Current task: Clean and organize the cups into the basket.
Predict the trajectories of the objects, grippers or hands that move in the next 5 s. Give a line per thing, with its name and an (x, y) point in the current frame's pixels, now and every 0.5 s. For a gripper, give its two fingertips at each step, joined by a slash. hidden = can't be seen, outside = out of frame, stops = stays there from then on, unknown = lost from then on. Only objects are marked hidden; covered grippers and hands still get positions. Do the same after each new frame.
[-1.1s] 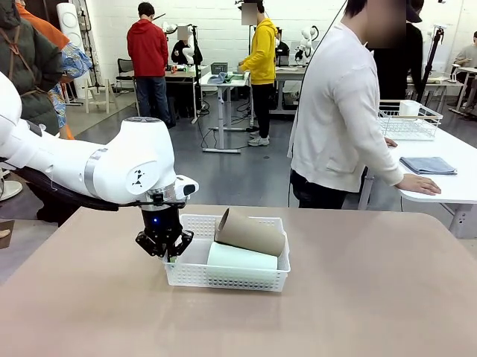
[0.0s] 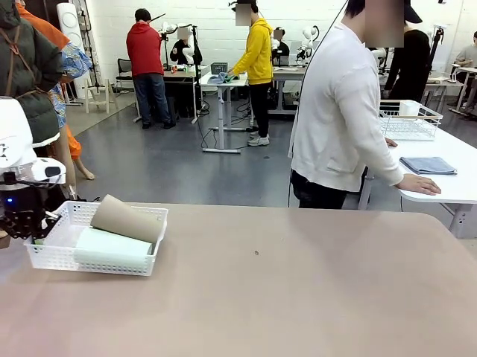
robot's left gripper: (38, 251)/(36, 251) (29, 243)/(27, 243) (45, 243)/(20, 241) (51, 238)/(16, 235) (53, 233)/(17, 230) (65, 185)/(25, 186) (63, 187)/(17, 185) (64, 181)/(19, 179) (32, 155)/outside outside outside

